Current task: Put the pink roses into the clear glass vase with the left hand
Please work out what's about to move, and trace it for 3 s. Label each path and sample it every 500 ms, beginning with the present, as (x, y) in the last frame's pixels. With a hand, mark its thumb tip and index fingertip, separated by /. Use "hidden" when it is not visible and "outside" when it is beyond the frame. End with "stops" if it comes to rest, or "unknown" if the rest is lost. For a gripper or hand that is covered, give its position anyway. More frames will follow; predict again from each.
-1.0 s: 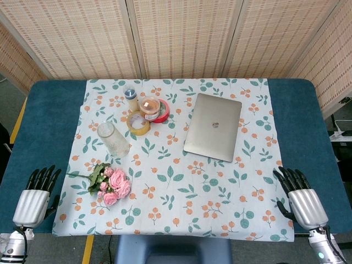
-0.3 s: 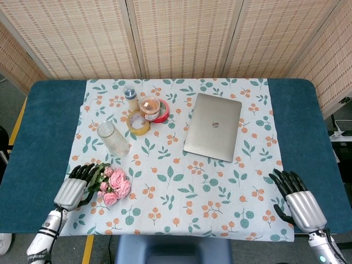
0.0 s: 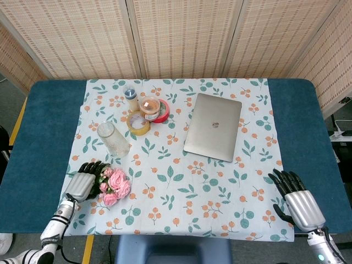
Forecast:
pink rose bouquet: (108, 183) (112, 177) (65, 141) (65, 99) (85, 93) (104, 109) (109, 124)
left robot hand: (100, 187)/(109, 164) (100, 179)/(103, 167) (70, 160)/(66, 148) (74, 121)/(69, 110) (89, 113)/(85, 103) (100, 126)/(97, 97) (102, 143)/(98, 104)

